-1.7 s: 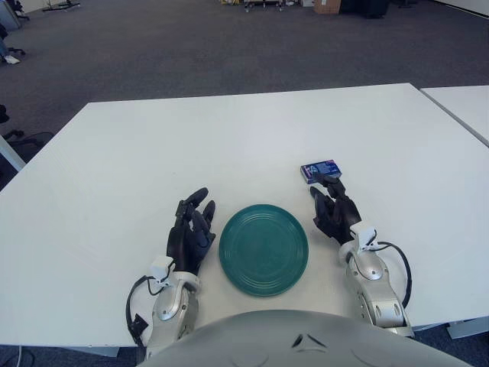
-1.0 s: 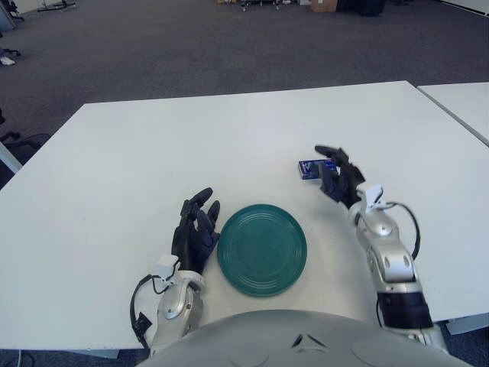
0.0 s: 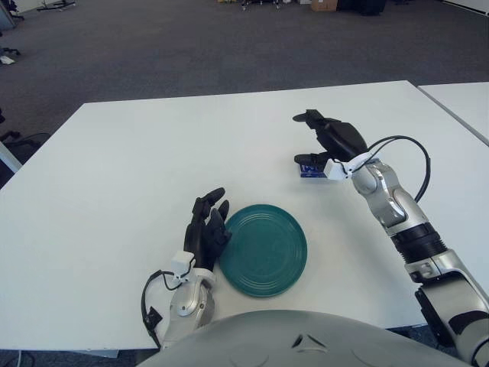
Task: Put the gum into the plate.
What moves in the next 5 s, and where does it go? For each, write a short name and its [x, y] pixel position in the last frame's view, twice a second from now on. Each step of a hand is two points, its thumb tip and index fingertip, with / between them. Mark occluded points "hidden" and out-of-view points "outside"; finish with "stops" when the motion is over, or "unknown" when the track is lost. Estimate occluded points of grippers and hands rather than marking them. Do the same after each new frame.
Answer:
blue gum pack: [319, 168] [319, 168] [319, 168] [319, 168] [320, 168] [320, 168] [323, 168] [328, 169] [326, 163] [312, 138] [284, 132]
left robot hand: [214, 211]/[222, 190] [214, 210]/[223, 190] [215, 210]/[223, 189] [214, 209]/[223, 188] [213, 208]/[222, 187] [212, 206]/[221, 186] [212, 206]/[220, 186] [210, 206]/[219, 186] [208, 208]/[216, 187] [207, 209]/[214, 188] [202, 209]/[209, 188]
right robot hand: [296, 159]/[294, 119] [299, 168]/[296, 131] [302, 177]/[298, 144] [305, 182]/[299, 152] [308, 183]/[301, 153] [310, 183]/[303, 154] [315, 181]/[313, 158] [321, 181]/[319, 158] [319, 175]/[318, 152] [305, 151]/[304, 127] [279, 149]/[274, 120]

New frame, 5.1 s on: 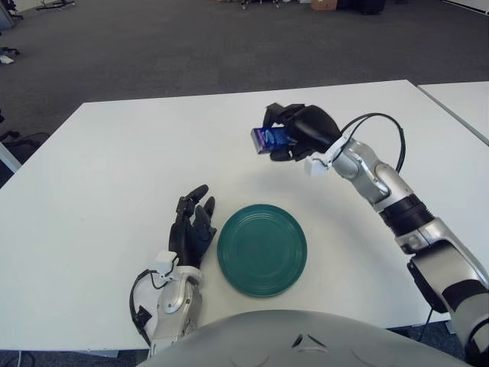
blue gum pack: [276, 138] [261, 180] [254, 217] [259, 242] [262, 253] [262, 250] [261, 246] [262, 244] [261, 250] stops
right robot hand: [271, 156]/[265, 126] [262, 201]/[247, 167] [260, 241]/[237, 202] [269, 265]/[240, 227] [276, 273]/[242, 239] [276, 268]/[242, 236] [275, 264]/[241, 232] [277, 261]/[242, 229] [275, 261]/[236, 227] [276, 263]/[234, 228] [273, 239]/[238, 199]

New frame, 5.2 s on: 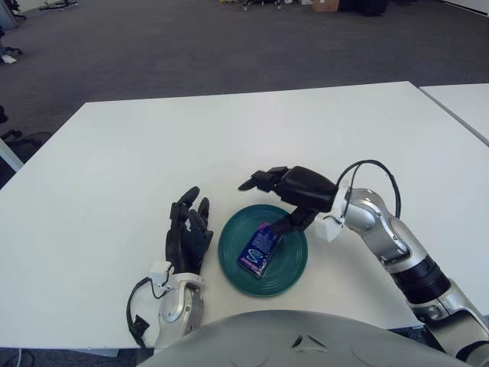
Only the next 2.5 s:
left robot hand: [193, 212]/[197, 189] [198, 212]/[203, 187] [196, 216]/[205, 190] [196, 218]/[204, 193] [195, 220]/[202, 195] [194, 222]/[201, 198]
right robot hand: [272, 229]/[239, 188] [290, 195]/[269, 167] [314, 175]/[294, 162] [316, 180]/[301, 163] [317, 185]/[307, 165] [319, 190]/[313, 166]

